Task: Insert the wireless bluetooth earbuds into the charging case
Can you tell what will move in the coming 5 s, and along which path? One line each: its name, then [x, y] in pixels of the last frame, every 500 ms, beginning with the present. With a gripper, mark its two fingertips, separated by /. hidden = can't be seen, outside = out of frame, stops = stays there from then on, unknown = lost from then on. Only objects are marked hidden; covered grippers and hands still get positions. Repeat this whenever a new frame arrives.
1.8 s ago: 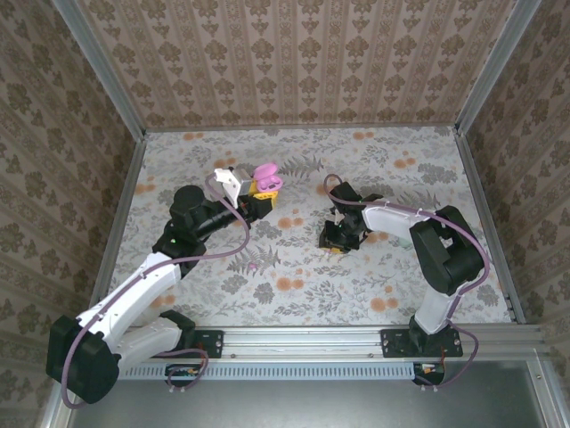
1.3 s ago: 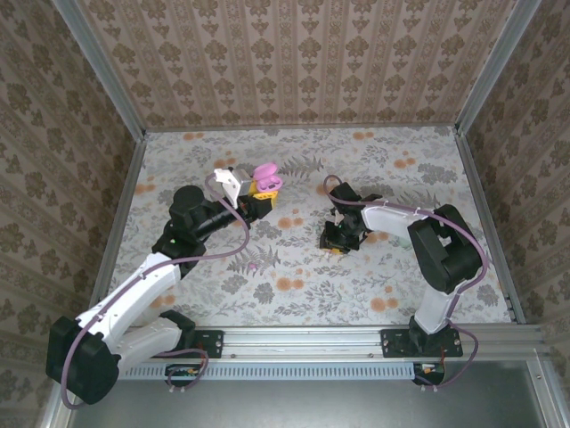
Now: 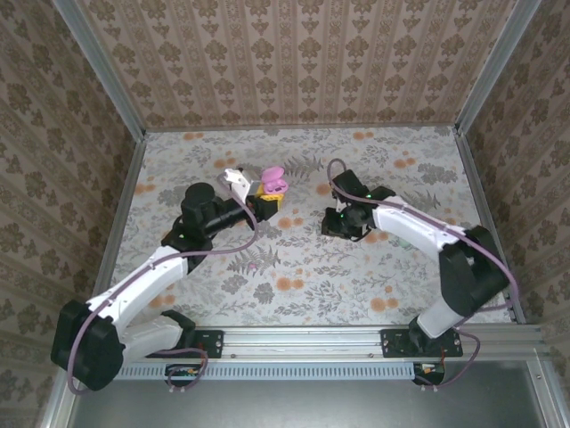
pink charging case: [274, 181] [294, 186] [299, 184] [299, 184] [299, 184] [299, 183] [299, 183] [299, 181] [291, 173] [240, 166] [207, 171]
pink earbud: hidden hidden hidden hidden hidden hidden hidden hidden [288, 181] [238, 173] [206, 179]
robot's left gripper: [275, 187]/[281, 195] [292, 192]/[299, 200] [299, 189]/[306, 198] [300, 189]/[306, 198] [300, 189]/[306, 197] [300, 187]/[306, 196] [300, 186]/[307, 195] [300, 185]/[307, 194] [292, 178]/[299, 187] [241, 169]/[250, 175] [206, 174]/[217, 179]
robot's right gripper: [325, 232]/[331, 233] [330, 197]/[336, 199] [309, 188]/[314, 190] [297, 187]/[302, 188] [296, 186]/[302, 187] [295, 184]/[301, 186] [293, 184]/[302, 186] [296, 182]/[305, 184] [312, 181]/[321, 183] [303, 211]/[312, 212] [263, 255]/[274, 253]

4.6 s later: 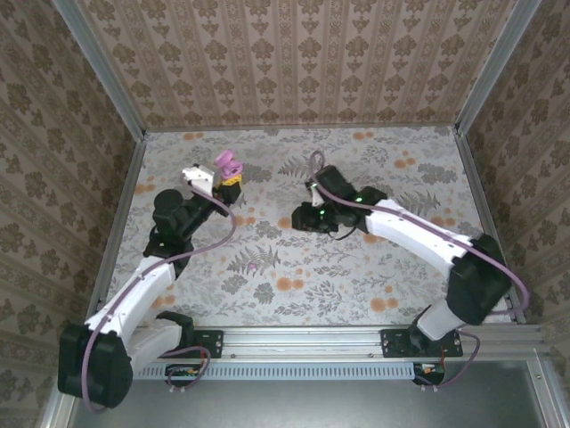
pink charging case: [229, 165] [201, 172] [196, 174] [194, 176] [195, 177] [220, 180] [254, 180] [268, 180] [270, 179] stops
pink earbud: [227, 172] [201, 180] [197, 182] [194, 184] [195, 185] [219, 187] [251, 187] [264, 186] [267, 186] stops
robot's left gripper: [229, 170]/[239, 175] [202, 176]/[213, 181] [196, 180]/[207, 184] [194, 180]/[206, 184] [194, 183]/[206, 187] [212, 185]/[222, 190] [260, 188]/[269, 195] [267, 185]/[275, 192] stops
robot's right gripper: [294, 224]/[303, 225] [255, 256]/[267, 254] [249, 266]/[260, 262] [248, 268]/[258, 263] [252, 266]/[259, 262] [294, 255]/[300, 254] [336, 259]/[343, 259] [333, 258]/[342, 259] [331, 258]/[338, 260] stops

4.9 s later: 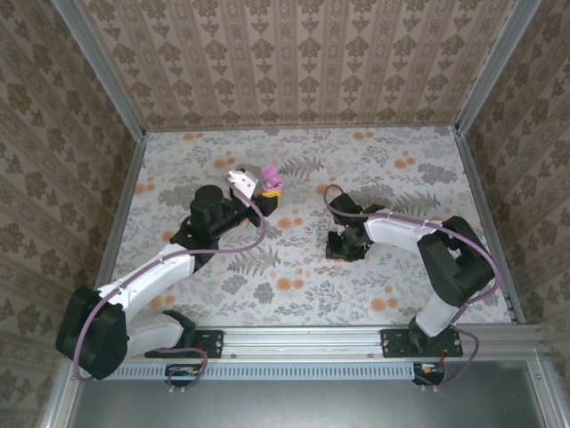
pink charging case: [272, 178] [283, 183] [295, 187] [304, 191] [308, 193] stops
pink earbud: [269, 185] [280, 189] [291, 192] [300, 196] [302, 198] stops
robot's left gripper: [270, 184]/[278, 191] [281, 189]/[289, 197] [294, 196]/[300, 205] [303, 195]/[309, 204] [307, 197]/[312, 207] stops
robot's right gripper: [330, 257]/[337, 258] [333, 237]/[339, 238] [332, 206]/[338, 207] [326, 200]/[332, 201] [324, 197]/[330, 198] [321, 192]/[327, 193] [317, 194]/[323, 195] [313, 195]/[319, 195] stops

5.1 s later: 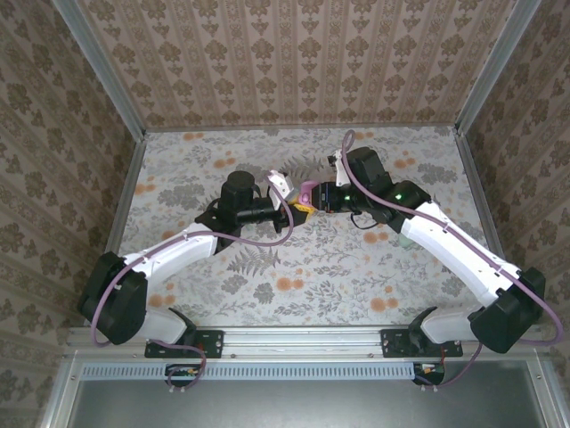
robot's left gripper: [309, 200]/[313, 209] [309, 199]/[313, 209] [310, 197]/[314, 206] [310, 194]/[314, 204] [310, 192]/[314, 202] [311, 194]/[315, 204] [311, 193]/[315, 203] [311, 192]/[315, 202] [312, 190]/[316, 199] stops
robot's right gripper: [312, 197]/[321, 197] [314, 196]/[323, 196] [325, 187]/[333, 189] [316, 191]/[324, 193] [325, 175]/[335, 180] [317, 164]/[327, 171] [315, 170]/[324, 178] [316, 181]/[325, 188] [312, 185]/[319, 194] [310, 186]/[313, 193] [312, 185]/[314, 191]

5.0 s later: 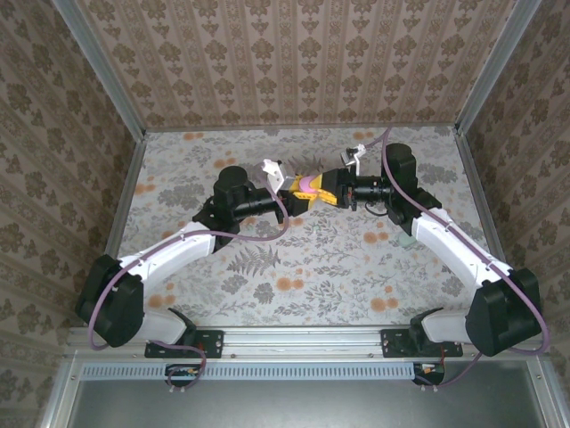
pink charging case: [308, 185] [313, 186] [319, 187] [317, 192] [316, 197] stops
mint green charging case: [408, 237] [408, 237] [408, 237] [408, 237] [408, 237] [408, 237] [408, 237] [408, 237] [408, 237] [398, 241] [382, 245]
robot's left gripper: [312, 186]/[316, 196] [306, 186]/[315, 205] [276, 179]/[292, 198] [267, 176]/[286, 193] [267, 178]/[286, 195] [267, 178]/[286, 195] [265, 177]/[286, 196] [265, 176]/[287, 195] [265, 176]/[288, 196] [266, 176]/[288, 196] [289, 186]/[308, 203]
robot's right gripper: [312, 185]/[314, 191] [318, 182]/[320, 187] [322, 191]/[326, 195] [318, 197]/[322, 201] [315, 195]/[320, 200] [316, 195]/[324, 203] [331, 193]/[344, 202] [407, 207]/[420, 219] [405, 217]/[418, 227] [397, 229]/[408, 239] [376, 241]/[388, 251]

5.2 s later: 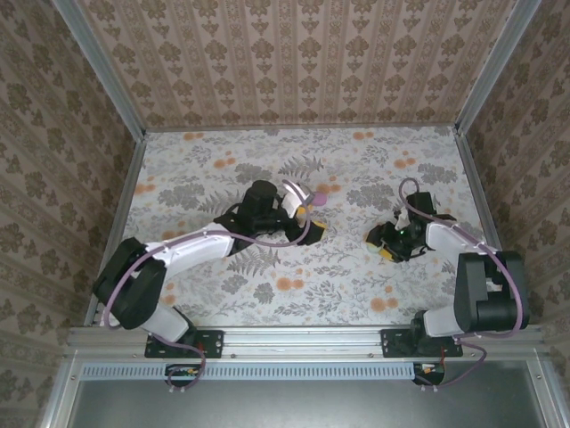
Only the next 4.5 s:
mint green charging case: [375, 246] [375, 244] [369, 243] [358, 243] [345, 233] [334, 223] [333, 221] [333, 219] stops
robot's left gripper: [311, 209]/[325, 227] [313, 203]/[328, 221] [307, 199]/[324, 217] [304, 196]/[322, 214] [278, 184]/[298, 193] [298, 190]/[313, 199] [319, 205]/[332, 212] [326, 210]/[335, 214] stops
robot's right gripper: [368, 243]/[379, 252] [367, 242]/[387, 247] [364, 248]/[382, 251] [358, 245]/[370, 246] [336, 231]/[346, 227] [328, 231]/[335, 220] [325, 229]/[331, 218] [325, 225]/[331, 214] [328, 220]/[335, 210] [327, 220]/[335, 210]

